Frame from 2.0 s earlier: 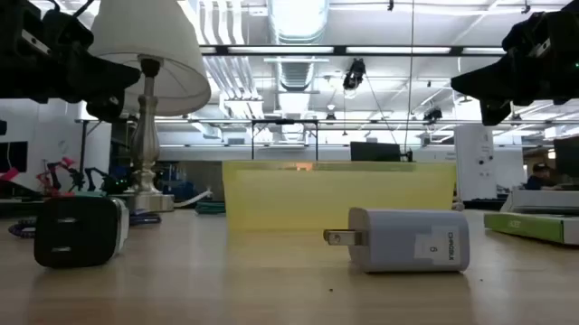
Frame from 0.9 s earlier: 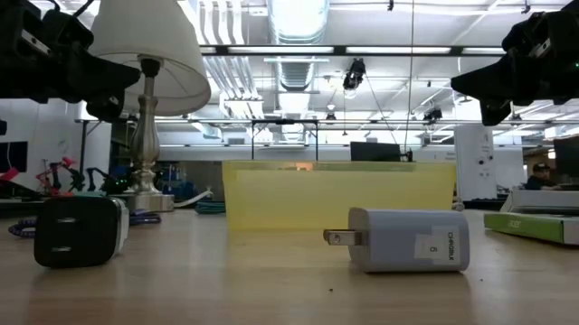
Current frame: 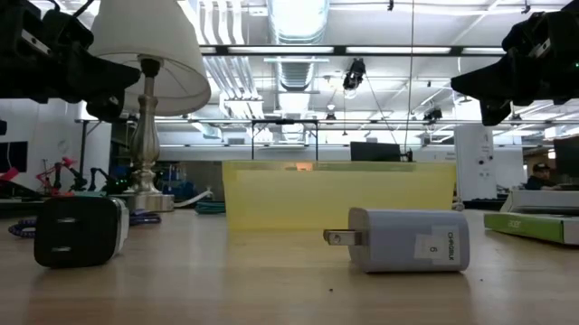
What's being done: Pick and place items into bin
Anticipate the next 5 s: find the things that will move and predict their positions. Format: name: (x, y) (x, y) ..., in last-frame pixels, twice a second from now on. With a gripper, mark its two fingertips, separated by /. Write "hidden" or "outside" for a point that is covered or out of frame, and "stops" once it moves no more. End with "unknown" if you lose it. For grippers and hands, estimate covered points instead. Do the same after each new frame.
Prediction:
robot's left gripper: (134, 78)/(134, 78) (134, 78)/(134, 78) (134, 78)/(134, 78) (134, 78)/(134, 78) (138, 55)/(138, 55) (139, 32)/(135, 26) (140, 29)/(131, 13) stops
robot's right gripper: (450, 85)/(450, 85) (450, 85)/(450, 85) (450, 85)/(450, 85) (449, 85)/(449, 85) (451, 48)/(451, 48) (451, 20)/(447, 31) (435, 13)/(433, 31) (433, 30)/(429, 42) (439, 45)/(433, 55) (439, 45)/(432, 55) (440, 59)/(429, 66)

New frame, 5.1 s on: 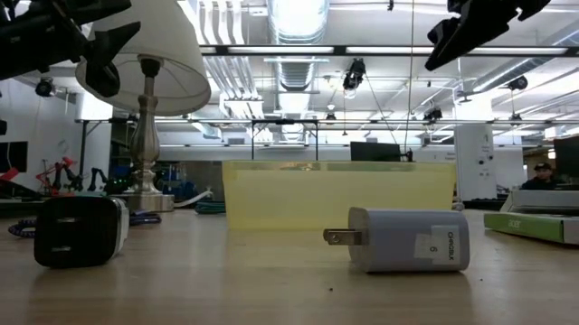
robot's right gripper: (438, 66)/(427, 72) (441, 93)/(429, 97) (442, 99)/(427, 101) (455, 116)/(438, 118) (460, 119)/(441, 121) (455, 130)/(436, 130) (494, 152)/(465, 153) (523, 194)/(489, 194) (534, 196)/(495, 198) (542, 214)/(510, 216) (527, 215)/(520, 216)

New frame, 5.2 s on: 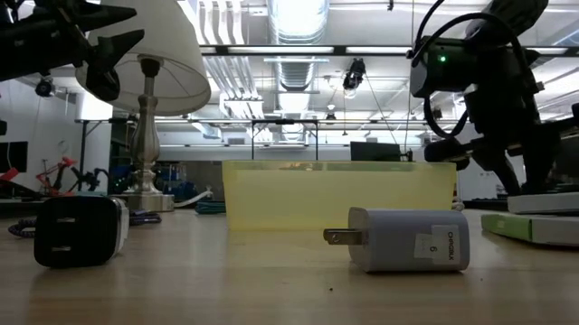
flat white cardboard box: (557, 202) (536, 165) (550, 72) hidden hidden hidden hidden hidden hidden hidden hidden
robot's right gripper: (531, 213)/(527, 214) (512, 176)/(509, 176) (550, 91)/(550, 91) outside outside outside outside outside outside outside/(557, 120) (542, 158)/(506, 157)

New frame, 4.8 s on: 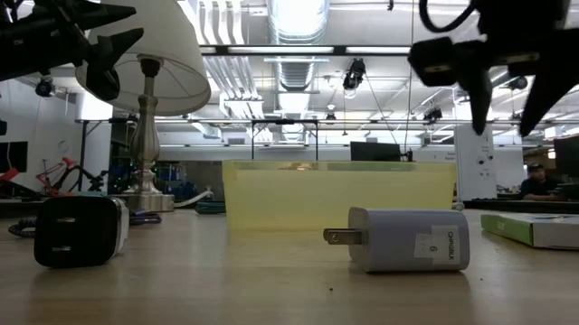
green and white Acer box: (539, 230) (539, 230) (542, 230) (548, 231) (555, 231) (566, 230) (575, 227) (570, 187) (566, 105) (570, 50) hidden
yellow plastic bin: (339, 196) (339, 196) (339, 196) (339, 196) (339, 196) (341, 196) (356, 196) (361, 196) stops
robot's right gripper: (514, 141)/(480, 139) (539, 175)/(502, 171) (492, 178)/(459, 171) (511, 221)/(457, 210) (542, 234)/(498, 229) (549, 236)/(547, 236) (576, 230)/(576, 230) (575, 191)/(575, 191) outside outside outside

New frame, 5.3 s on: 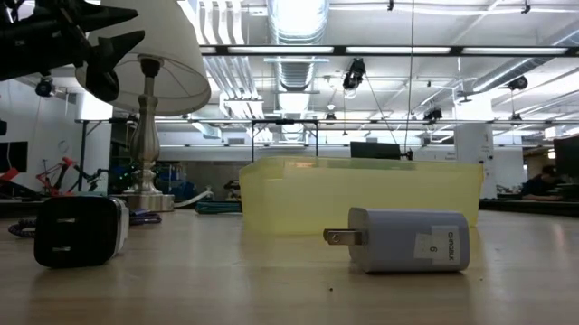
robot's left gripper: (143, 33)/(136, 18) (143, 33)/(136, 18) (143, 33)/(136, 18) (143, 33)/(136, 18) (143, 35)/(137, 19) (144, 36)/(138, 21) (146, 44)/(142, 29) stops
robot's right gripper: outside outside outside (510, 35)/(505, 45) (498, 50)/(494, 60) (447, 119)/(443, 126) (444, 185)/(432, 185) (437, 210)/(426, 210) (439, 212)/(434, 212) (429, 191)/(429, 191) (380, 113)/(380, 114)

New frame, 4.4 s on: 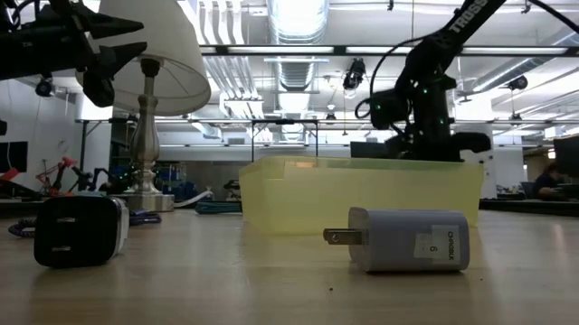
coiled white cable: hidden (392, 123) (405, 132) (411, 144) (409, 154) hidden hidden hidden hidden hidden hidden
robot's right gripper: (438, 201)/(437, 201) (384, 124)/(385, 124) (390, 121)/(390, 122) (392, 152)/(393, 153) (389, 153)/(398, 160) (345, 100)/(350, 110) (351, 106)/(350, 110) (369, 165)/(362, 167) (373, 196)/(359, 196) (364, 208)/(351, 207) (362, 213)/(356, 212)

